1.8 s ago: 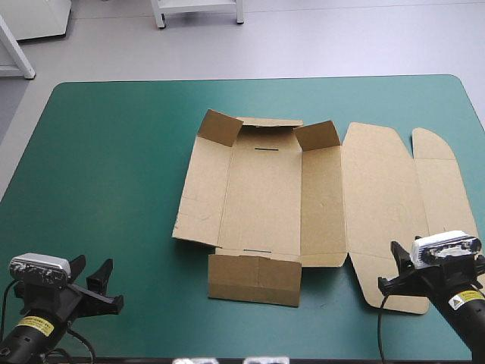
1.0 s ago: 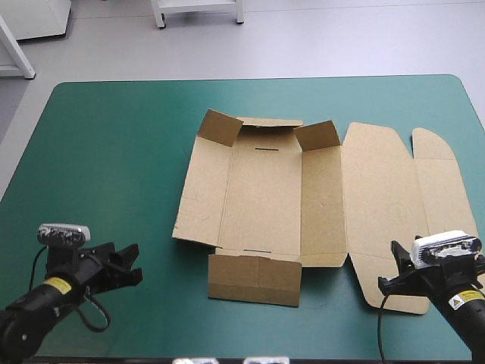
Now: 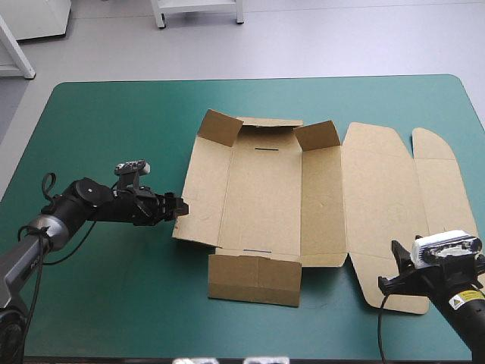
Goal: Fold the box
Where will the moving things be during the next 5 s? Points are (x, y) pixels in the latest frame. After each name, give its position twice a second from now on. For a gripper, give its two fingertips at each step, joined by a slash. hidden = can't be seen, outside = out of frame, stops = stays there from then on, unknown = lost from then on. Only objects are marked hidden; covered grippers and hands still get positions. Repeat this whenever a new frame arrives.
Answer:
brown cardboard box: (324, 208) (324, 208) (325, 207) (301, 222) (265, 238) (247, 251) (252, 257) (255, 260) (259, 258) (261, 255) (263, 251)
left gripper: (180, 213)/(187, 207) (199, 213)/(213, 199) (206, 202)/(210, 199) (187, 167)/(190, 168) (188, 150)/(189, 153) (202, 148)/(202, 152) (218, 159)/(218, 165) (225, 164)/(225, 169) (229, 161)/(229, 166) (233, 158)/(233, 163) (237, 154)/(237, 160)
right gripper: (393, 241)/(418, 237) (394, 240)/(419, 234) (394, 240)/(419, 235) (393, 242)/(419, 236) (393, 242)/(418, 237) (392, 241)/(417, 237) (392, 238)/(417, 235) (394, 226)/(418, 225) (390, 195)/(410, 188) (385, 156)/(399, 140) (380, 118)/(387, 93)

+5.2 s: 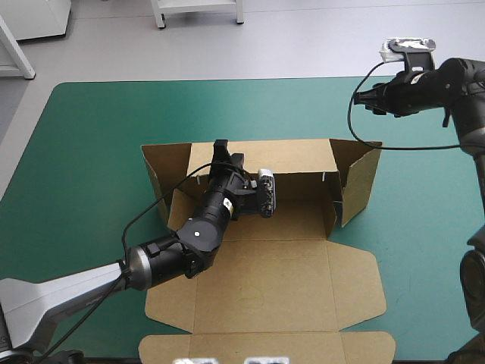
right gripper: (374, 111)/(380, 86) (355, 123)/(368, 108) (355, 135)/(370, 126) (348, 161)/(358, 147) (341, 179)/(352, 166) (336, 186)/(351, 175) (333, 191)/(350, 177) (326, 192)/(346, 178) (314, 189)/(337, 174) (306, 182)/(331, 170) (305, 171)/(326, 163)

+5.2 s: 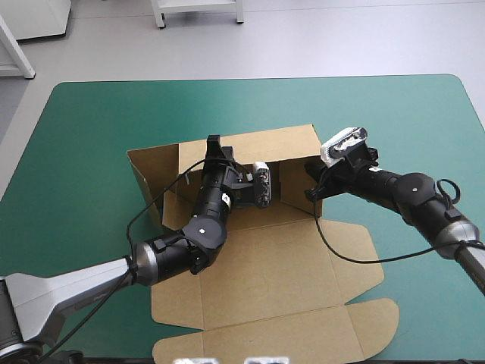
brown cardboard box: (260, 244) (267, 253) (271, 259) (271, 259) (277, 256) (290, 251) (298, 244) (297, 235) stops
left gripper: (228, 147)/(229, 153) (238, 150)/(242, 166) (233, 136)/(247, 166) (151, 107)/(175, 131) (57, 108)/(79, 108) (53, 128)/(72, 127) (55, 138)/(74, 137) (63, 136)/(83, 134) (66, 136)/(86, 135) (80, 136)/(99, 134) (80, 136)/(99, 134)
right gripper: (305, 166)/(324, 160) (306, 166)/(321, 160) (307, 166)/(320, 161) (307, 166)/(320, 161) (313, 161)/(325, 156) (328, 149)/(337, 146) (333, 140)/(341, 137) (330, 129)/(341, 126) (337, 111)/(357, 105) (348, 153)/(369, 147) (327, 158)/(350, 151)

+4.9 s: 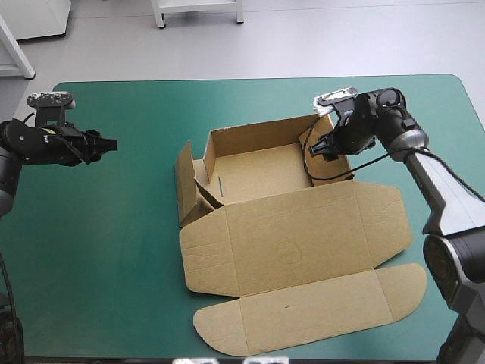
brown cardboard box: (296, 231) (296, 231) (302, 215) (309, 197) (301, 189) (288, 184) (282, 183) (285, 189) (283, 197) (277, 198) (271, 199)
left gripper: (80, 136)/(99, 134) (80, 136)/(99, 134) (80, 136)/(100, 134) (80, 136)/(100, 134) (110, 131)/(124, 133) (148, 124)/(155, 130) (182, 118)/(185, 127) (210, 115)/(212, 123) (218, 122)/(224, 126) (209, 129)/(216, 132) (198, 135)/(207, 139)
right gripper: (327, 158)/(351, 152) (321, 156)/(345, 149) (342, 142)/(358, 137) (363, 127)/(372, 124) (358, 119)/(366, 117) (346, 114)/(354, 111) (338, 112)/(346, 109) (337, 117)/(345, 114) (328, 123)/(336, 120) (324, 125)/(331, 123) (320, 127)/(328, 125)

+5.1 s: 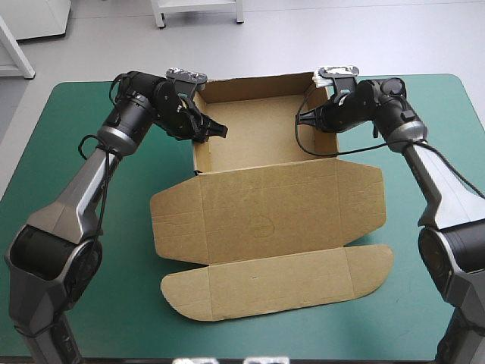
brown cardboard box: (270, 199) (268, 208) (274, 223) (274, 226) (276, 227) (279, 227) (279, 227) (279, 227) (279, 227) (283, 226) (345, 218)
left gripper: (196, 137)/(205, 140) (195, 141)/(203, 143) (202, 157)/(210, 159) (208, 160)/(215, 161) (201, 148)/(219, 152) (187, 143)/(213, 150) (111, 193)/(144, 209) (63, 244)/(104, 264) (62, 262)/(102, 279) stops
right gripper: (319, 127)/(327, 126) (320, 138)/(328, 137) (323, 153)/(330, 152) (322, 158)/(330, 156) (327, 152)/(343, 149) (334, 145)/(357, 140) (343, 136)/(365, 131) (337, 139)/(359, 134) (324, 153)/(346, 148) (328, 154)/(339, 151) (397, 153)/(406, 152)

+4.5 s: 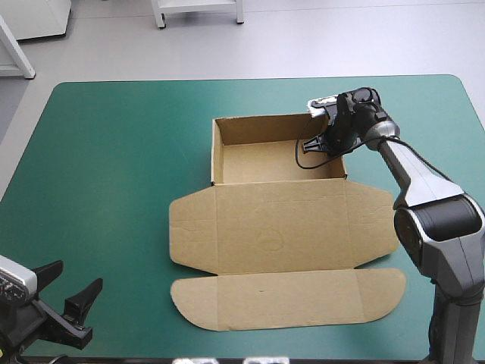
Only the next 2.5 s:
brown cardboard box: (283, 226) (352, 217) (410, 212) (436, 213) stops
left gripper: (62, 262)/(102, 279) (62, 262)/(102, 280) (62, 262)/(102, 280) (61, 261)/(101, 279) (53, 254)/(95, 271) (41, 241)/(85, 257)
right gripper: (328, 154)/(338, 152) (404, 153)/(413, 152) (466, 153)/(471, 154) (483, 156)/(483, 157) (483, 140)/(483, 142) (480, 108)/(483, 108)

